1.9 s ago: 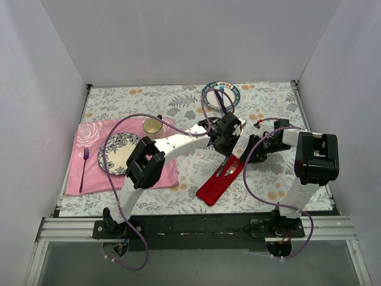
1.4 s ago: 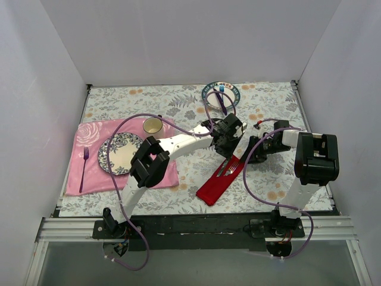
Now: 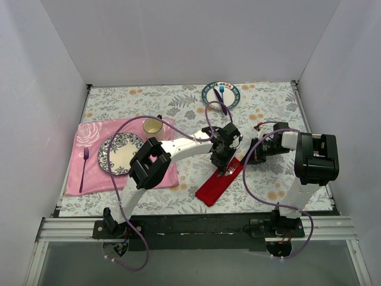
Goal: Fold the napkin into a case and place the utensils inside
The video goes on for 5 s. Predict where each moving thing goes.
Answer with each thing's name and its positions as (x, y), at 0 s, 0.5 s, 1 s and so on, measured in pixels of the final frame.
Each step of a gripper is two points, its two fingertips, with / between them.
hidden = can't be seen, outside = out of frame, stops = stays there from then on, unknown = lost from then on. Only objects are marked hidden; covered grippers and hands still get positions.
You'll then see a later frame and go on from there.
silver knife: (226, 164) (224, 167) (221, 171) stops
robot's left gripper: (223, 170)/(225, 171) (220, 172)/(222, 174) (224, 163)/(231, 167) (227, 134)/(230, 135) (233, 142)/(235, 143) (234, 143)/(237, 144) (237, 148)/(239, 149) (237, 150)/(239, 150) stops

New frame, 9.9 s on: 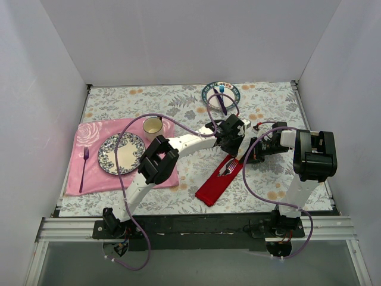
red folded napkin: (220, 181) (220, 181) (220, 181) (220, 181) (220, 181) (220, 181) (220, 179) (221, 171) (219, 162) (217, 159) (217, 159)
silver knife: (219, 174) (219, 174) (219, 174) (219, 174) (218, 175) (218, 175) (219, 174) (219, 167) (216, 160) (214, 157) (214, 157)
silver fork: (224, 178) (224, 178) (224, 178) (224, 178) (224, 178) (224, 179) (225, 178) (224, 169) (222, 160) (221, 157) (221, 157)
robot's left gripper: (236, 155)/(237, 156) (233, 156)/(234, 156) (232, 157)/(233, 158) (231, 157)/(233, 158) (231, 160)/(233, 162) (229, 161)/(231, 162) (223, 157)/(236, 165) (202, 138)/(218, 142) (196, 126)/(215, 130) (184, 110)/(202, 112) (154, 93)/(172, 92)
robot's right gripper: (240, 162)/(240, 162) (239, 162)/(239, 162) (239, 162)/(239, 162) (239, 162)/(239, 162) (239, 162)/(239, 162) (239, 162)/(239, 162) (239, 160)/(239, 160) (238, 149)/(238, 149) (225, 137)/(225, 137) (223, 128)/(231, 123) (249, 110)/(266, 100)

